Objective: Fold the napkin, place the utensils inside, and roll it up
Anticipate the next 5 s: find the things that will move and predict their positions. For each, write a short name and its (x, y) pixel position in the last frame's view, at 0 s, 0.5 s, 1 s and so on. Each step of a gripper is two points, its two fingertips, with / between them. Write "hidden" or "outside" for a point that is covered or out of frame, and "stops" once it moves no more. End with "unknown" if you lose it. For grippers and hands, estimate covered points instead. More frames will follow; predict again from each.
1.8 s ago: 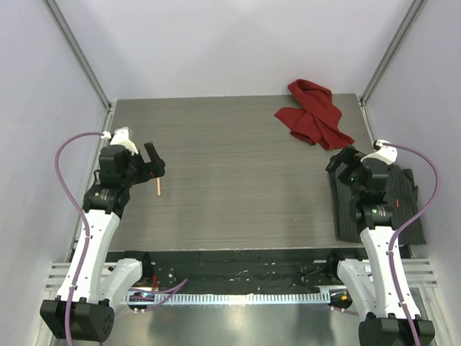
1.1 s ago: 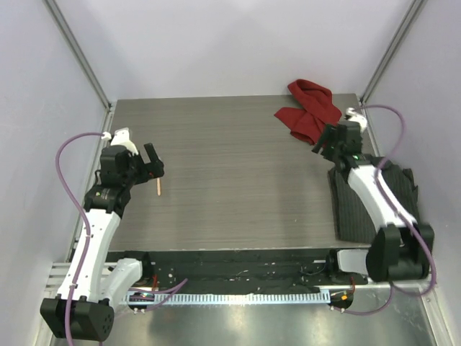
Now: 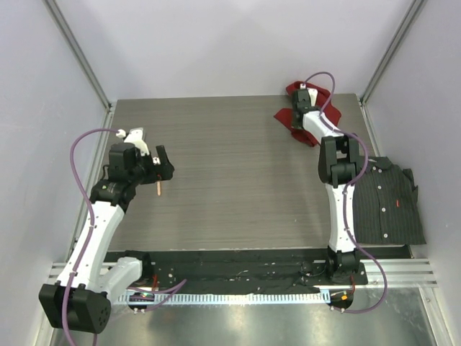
red cloth napkin: (312, 117) (244, 162) (217, 181) (209, 186) (209, 186) (212, 187) (217, 188) (221, 183) (227, 163) (228, 152) (230, 185)
robot's left gripper: (149, 171)/(173, 167) (149, 170)/(174, 167) (161, 175)/(184, 168) (171, 179)/(191, 168) (174, 175)/(193, 164) (175, 177)/(194, 166) (182, 169)/(197, 160) (198, 157)/(198, 157) (180, 104)/(181, 104) (160, 119)/(160, 119) (167, 135)/(167, 135)
robot's right gripper: (300, 127)/(301, 127) (239, 159)/(239, 159) (234, 179)/(247, 177) (242, 215)/(253, 210) (240, 221)/(244, 219) (253, 207)/(253, 207) (265, 209)/(265, 209) (267, 199)/(267, 199) (289, 134)/(289, 134) (316, 120)/(316, 120) (318, 125)/(318, 125)

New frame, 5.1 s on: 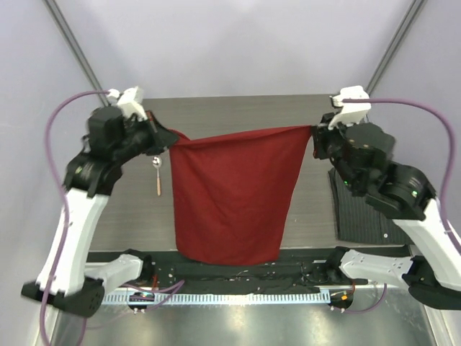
red cloth napkin: (235, 193) (238, 169) (229, 148) (240, 154) (247, 155) (249, 154) (249, 154) (250, 154) (248, 154) (250, 154) (252, 157)
robot's left gripper: (177, 135)/(177, 135) (175, 124)/(175, 124) (161, 124)/(161, 124) (197, 111)/(198, 111) (183, 130)/(204, 122) (183, 172)/(203, 165) (192, 174)/(206, 169) (201, 170)/(202, 170) (178, 155)/(197, 153) (177, 190)/(195, 188) (186, 195)/(198, 193)
robot's right gripper: (315, 125)/(315, 125) (317, 112)/(317, 112) (321, 108)/(321, 108) (307, 88)/(307, 88) (291, 115)/(307, 114) (299, 159)/(317, 163) (294, 180)/(308, 185) (298, 186)/(301, 187) (300, 183)/(300, 183) (304, 155)/(311, 157) (304, 174)/(316, 178)

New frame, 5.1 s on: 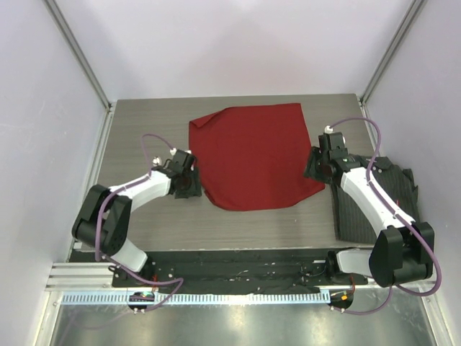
robot's left gripper: (188, 195)/(200, 194) (197, 190)/(209, 189) (205, 191)/(214, 191) (204, 198)/(205, 198) (181, 206)/(182, 206) (176, 201)/(196, 195) (197, 192)/(217, 189) (196, 196)/(215, 193) (192, 198)/(212, 194) (198, 149)/(218, 142) (202, 132)/(219, 125)
robot's right gripper: (304, 175)/(316, 178) (303, 176)/(315, 180) (303, 176)/(314, 180) (303, 177)/(314, 180) (302, 188)/(313, 192) (304, 190)/(321, 196) (299, 183)/(317, 188) (293, 188)/(309, 192) (297, 166)/(313, 171) (295, 175)/(311, 180) (290, 174)/(305, 179)

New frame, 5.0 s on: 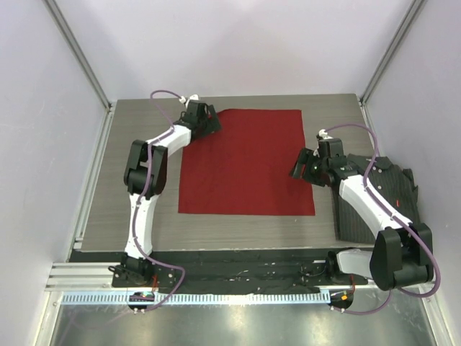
red cloth napkin: (246, 163) (243, 160) (243, 159) (243, 159) (243, 159) (243, 159) (244, 160) (246, 161) (254, 167) (254, 170) (246, 162)
robot's left gripper: (202, 133)/(220, 126) (199, 119)/(216, 112) (197, 100)/(215, 94) (178, 124)/(197, 116) (173, 179)/(195, 173) (175, 180)/(199, 175) (166, 166)/(193, 166) (163, 170)/(189, 170) (162, 170)/(188, 171) (163, 171)/(189, 172) (156, 172)/(184, 171)
robot's right gripper: (290, 174)/(306, 179) (287, 177)/(302, 182) (286, 179)/(301, 184) (293, 186)/(308, 190) (301, 209)/(312, 213) (303, 212)/(313, 216) (305, 212)/(307, 212) (310, 208)/(312, 209) (322, 206)/(324, 207) (321, 198)/(323, 199) (255, 150)/(257, 150)

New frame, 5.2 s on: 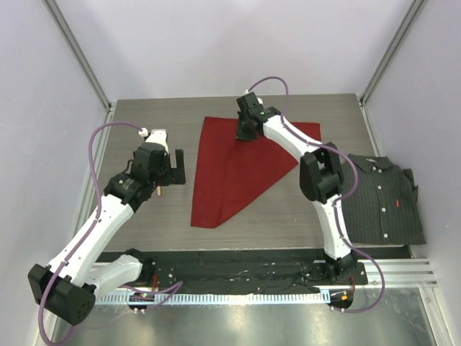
wooden-handled spoon: (158, 175) (158, 175) (158, 175) (158, 175) (158, 175) (158, 175) (158, 175) (158, 175) (158, 175) (164, 171) (193, 166)
robot's left gripper: (156, 172)/(183, 172) (154, 173)/(181, 172) (154, 173)/(181, 172) (154, 173)/(181, 173) (154, 173)/(181, 173) (157, 175)/(184, 177) (140, 178)/(165, 174) (147, 184)/(162, 182) (152, 187)/(162, 186) (161, 186)/(162, 186) (190, 174)/(190, 174)
robot's right gripper: (237, 139)/(238, 140) (216, 126)/(218, 127) (209, 118)/(210, 119) (209, 118)/(210, 119) (204, 119)/(215, 123) (238, 112)/(251, 115) (285, 137)/(302, 142) (290, 141)/(306, 147) stops

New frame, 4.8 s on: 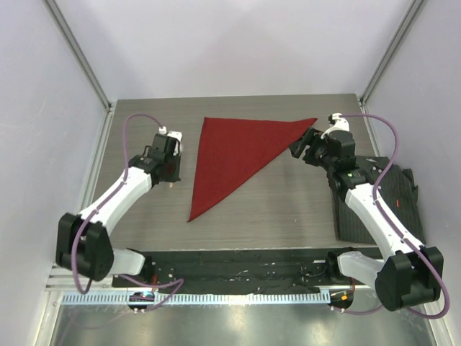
wooden-handled spoon: (174, 165) (219, 166) (241, 162) (250, 161) stops
robot's left gripper: (174, 176)/(175, 176) (215, 176)/(216, 176) (235, 170)/(235, 170) (245, 167)/(246, 168) (244, 168)/(249, 173) (239, 155)/(256, 166) (187, 146)/(212, 152) (181, 154)/(206, 160) stops
robot's right gripper: (291, 145)/(307, 150) (293, 143)/(310, 148) (294, 143)/(310, 148) (294, 144)/(311, 149) (294, 144)/(311, 149) (302, 145)/(319, 152) (310, 130)/(321, 137) (309, 123)/(317, 131) (311, 121)/(316, 127) (310, 119)/(314, 124) (311, 121)/(313, 123)

